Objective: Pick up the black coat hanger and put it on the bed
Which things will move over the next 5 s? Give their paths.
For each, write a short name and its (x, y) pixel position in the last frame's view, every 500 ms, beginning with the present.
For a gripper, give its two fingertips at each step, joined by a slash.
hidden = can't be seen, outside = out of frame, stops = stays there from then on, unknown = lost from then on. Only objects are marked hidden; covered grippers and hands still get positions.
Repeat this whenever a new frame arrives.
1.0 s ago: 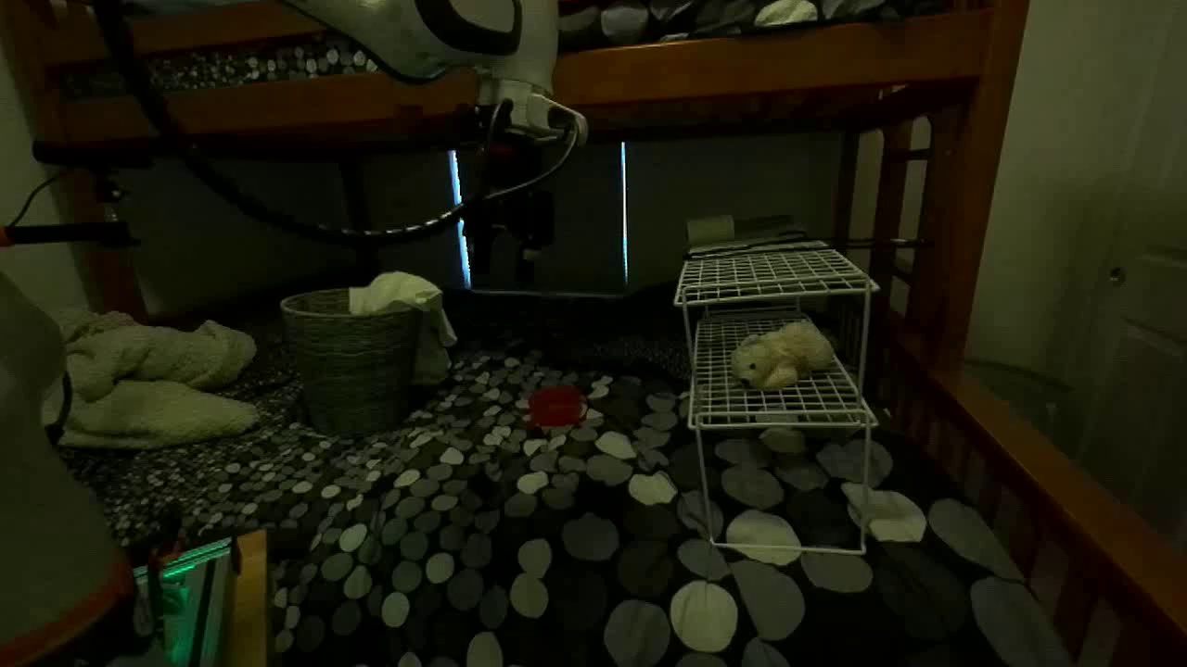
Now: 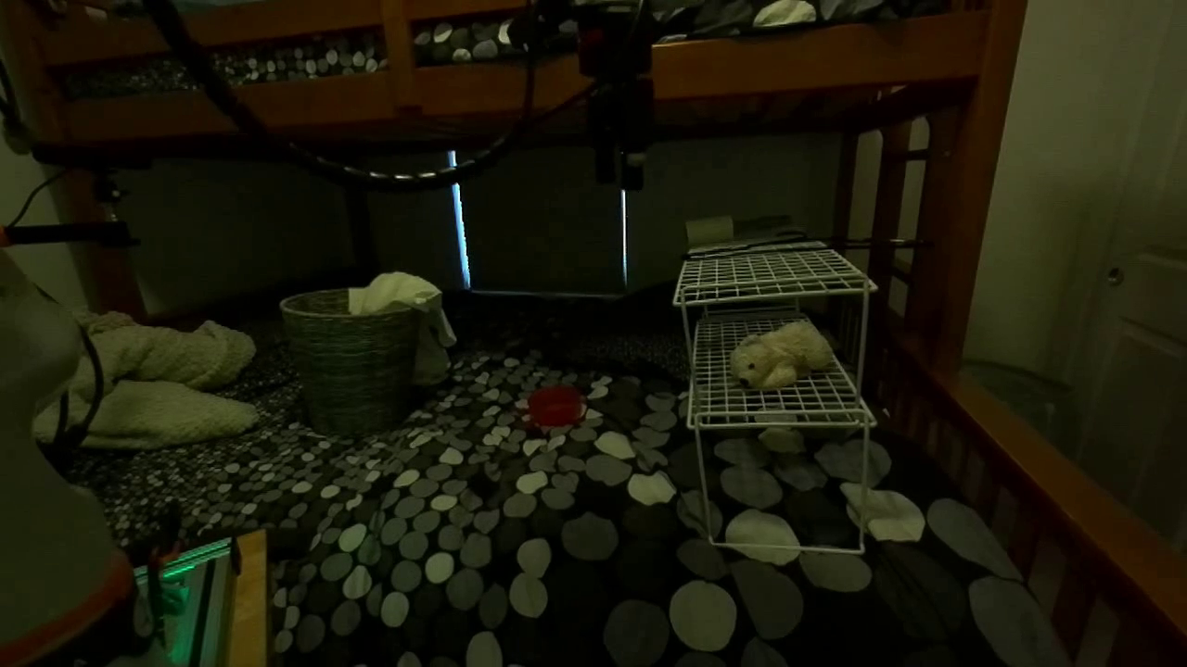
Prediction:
black robot gripper: (632, 189)/(606, 183) (636, 196)/(617, 187) (751, 198)/(741, 189) (823, 162)/(810, 156) (831, 174)/(820, 167) (779, 230)/(769, 221) (764, 237)/(755, 227) (755, 245)/(747, 236) (747, 250)/(739, 241) (742, 254)/(736, 246) (740, 243)/(736, 238)

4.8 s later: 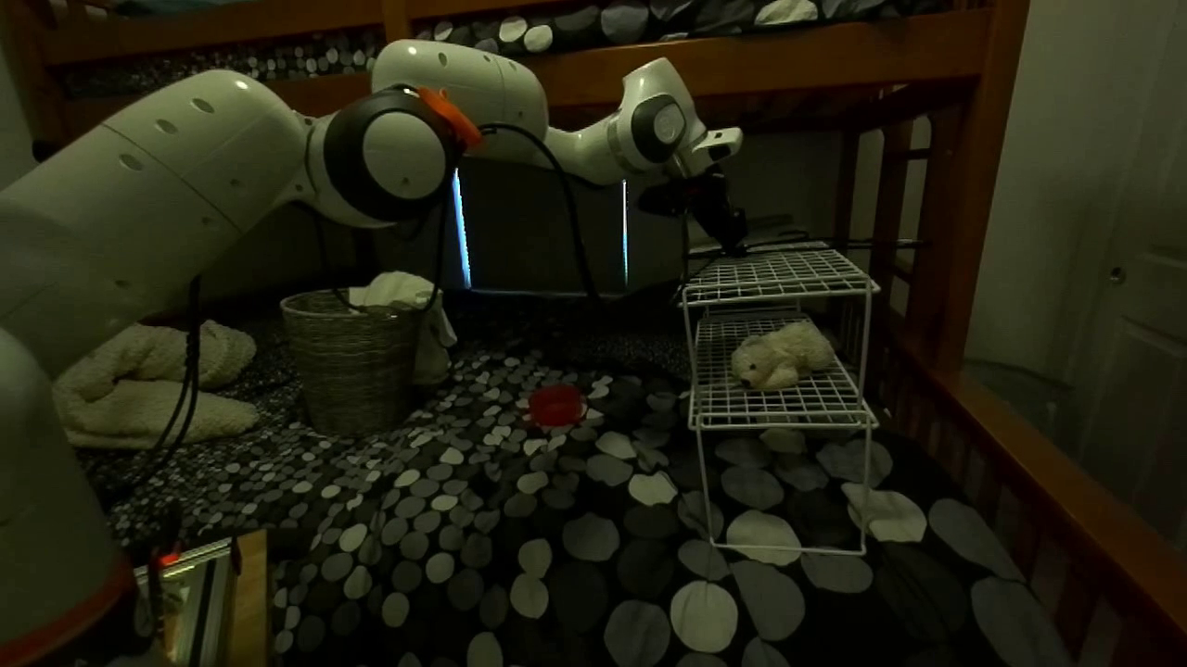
black coat hanger: (799, 245) (793, 216) (787, 188) (777, 167) (751, 175) (722, 174) (681, 179) (623, 214) (586, 252) (568, 283) (545, 315)
black robot gripper: (740, 254)/(736, 248) (740, 227)/(736, 222) (740, 201)/(735, 195) (736, 181)/(730, 175) (715, 185)/(709, 180) (697, 184)/(692, 178) (664, 186)/(658, 181) (615, 217)/(609, 212) (586, 252)/(580, 247) (572, 283)/(566, 277) (549, 319)/(543, 313)

